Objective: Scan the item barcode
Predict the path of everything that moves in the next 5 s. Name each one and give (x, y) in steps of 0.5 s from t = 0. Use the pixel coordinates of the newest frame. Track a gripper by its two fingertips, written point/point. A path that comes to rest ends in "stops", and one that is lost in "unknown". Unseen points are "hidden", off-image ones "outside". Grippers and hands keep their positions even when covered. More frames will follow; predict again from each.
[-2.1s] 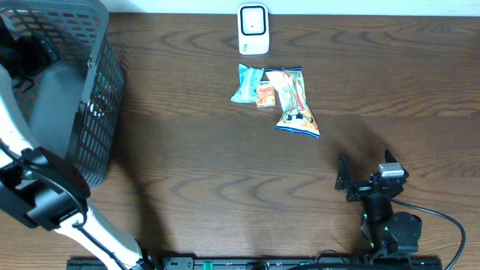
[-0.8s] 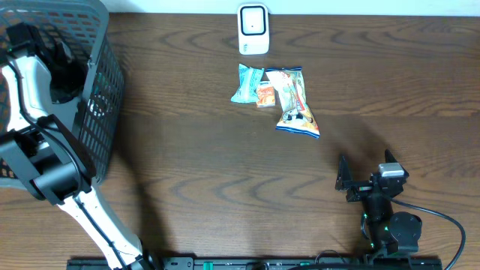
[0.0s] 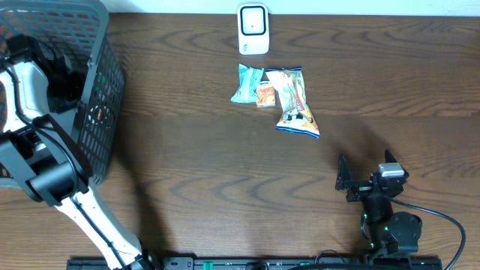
small teal tissue pack: hidden hidden hidden hidden (62, 65) (65, 27) (174, 43) (203, 95) stops
robot's left gripper: (78, 104)/(96, 95) (84, 84)/(106, 71) (83, 90)/(103, 79) (95, 87)/(96, 87) (58, 72)/(59, 71) (48, 29)/(49, 27) (186, 34)/(188, 33) (200, 51)/(216, 48) (139, 22)/(162, 15) outside/(9, 49) (18, 120)/(43, 100)

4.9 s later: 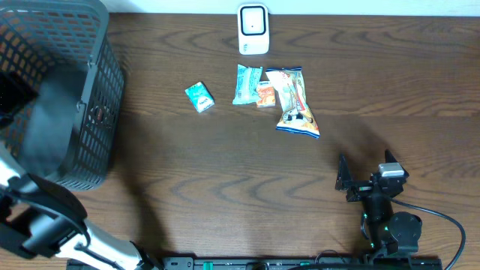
dark packet with white ring logo: (98, 114) (98, 114) (98, 114) (98, 114) (96, 113) hidden hidden (71, 110) stops
robot's left gripper: (13, 117)/(38, 96) (49, 129)/(74, 114) (61, 123)/(87, 110) (69, 108)/(97, 103) (75, 116)/(104, 113) (82, 118)/(111, 119) (63, 116)/(96, 116) (58, 105)/(92, 106) (70, 105)/(99, 104) (70, 110)/(96, 103) (69, 116)/(91, 108)

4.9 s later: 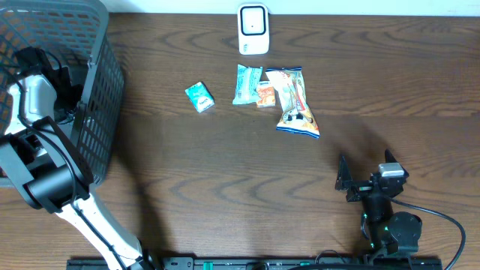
dark packet with white ring logo: (69, 111) (67, 110) (66, 110) hidden hidden hidden (222, 97) stops
robot's left gripper: (69, 115)/(92, 108) (70, 117)/(89, 109) (38, 83)/(60, 75) (24, 5)/outside (201, 36)/(223, 36) (217, 78)/(238, 79) (213, 81)/(240, 82) (185, 89)/(225, 90) (112, 116)/(161, 107) (96, 133)/(148, 126) (96, 133)/(148, 125)

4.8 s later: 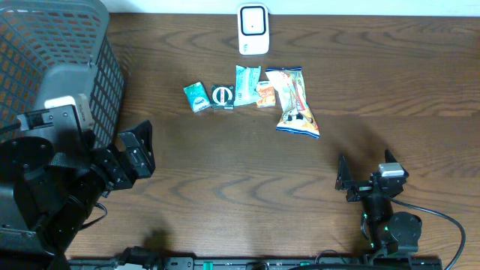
robot's right gripper: (342, 155)/(382, 151) (342, 155)/(382, 151) (336, 154)/(375, 144) (367, 174)/(406, 149) (399, 84)/(450, 67) (288, 50)/(329, 36) (264, 107)/(290, 82) (279, 116)/(306, 94) (287, 117)/(316, 99) (298, 113)/(299, 113) (289, 111)/(289, 111)

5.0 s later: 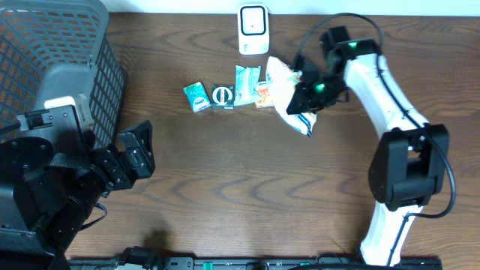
large snack bag with blue edges: (290, 96) (284, 119) (287, 131) (296, 130) (296, 130) (297, 132) (297, 134) (299, 136) (301, 136) (302, 139) (303, 141)
robot's right gripper: (289, 111)/(289, 111) (268, 139)/(268, 139) (293, 135)/(308, 139) (296, 101)/(319, 101) (289, 115)/(291, 115) (305, 119)/(306, 119) (305, 150)/(306, 150) (313, 148)/(313, 148) (287, 119)/(297, 118) (291, 128)/(308, 128) (307, 156)/(320, 155)

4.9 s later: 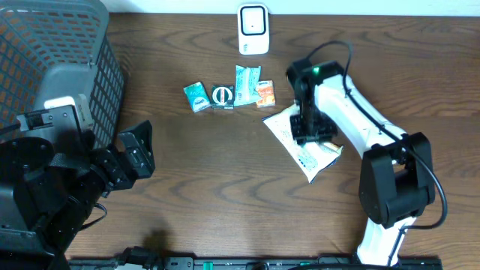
large snack bag with blue edges: (303, 142) (303, 138) (303, 137) (303, 137) (303, 137) (303, 137) (302, 121) (301, 111) (301, 111) (302, 113) (304, 117)
robot's right gripper: (304, 148)/(317, 147) (334, 150)/(346, 148) (306, 118)/(318, 119) (313, 124)/(331, 124) (308, 112)/(344, 112) (300, 153)/(307, 153) (309, 137)/(324, 138) (312, 102)/(333, 108) (291, 102)/(295, 103) (284, 116)/(284, 116) (303, 125)/(315, 126)

